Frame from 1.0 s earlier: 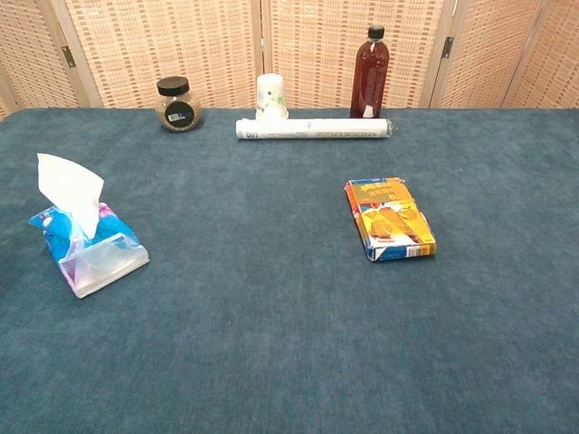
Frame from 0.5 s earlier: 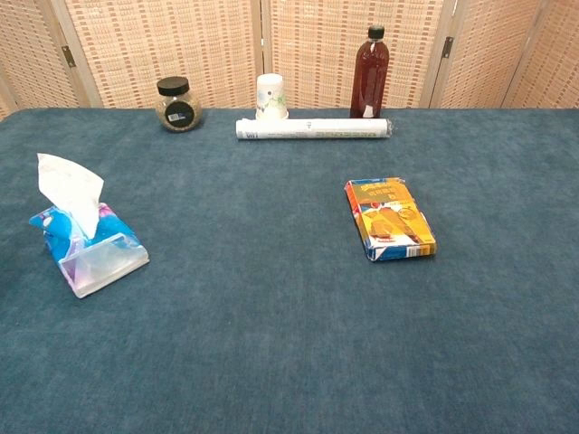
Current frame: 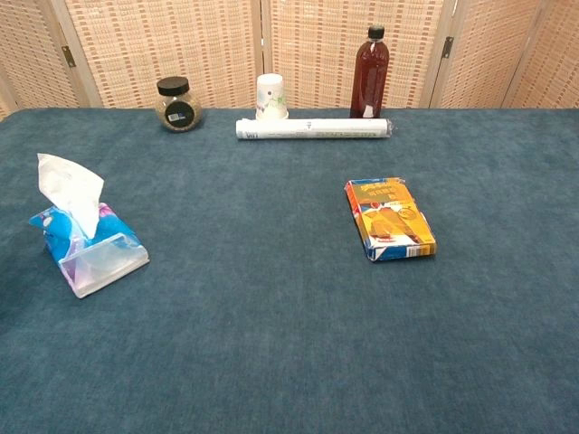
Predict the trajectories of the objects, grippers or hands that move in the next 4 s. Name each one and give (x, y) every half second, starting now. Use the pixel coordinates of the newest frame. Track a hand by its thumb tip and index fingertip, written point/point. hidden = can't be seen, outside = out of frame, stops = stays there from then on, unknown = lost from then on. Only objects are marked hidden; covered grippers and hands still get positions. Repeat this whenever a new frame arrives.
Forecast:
white tissue: (73, 193) (73, 193) (73, 193) (73, 193) (73, 193) (80, 169) (46, 122) (12, 186) (2, 237)
left robot hand: outside (55, 215)/(112, 132) (81, 204)/(132, 152) (67, 201)/(95, 172) (63, 188)/(82, 167) (65, 130)/(84, 113) (42, 45)/(59, 14) outside outside

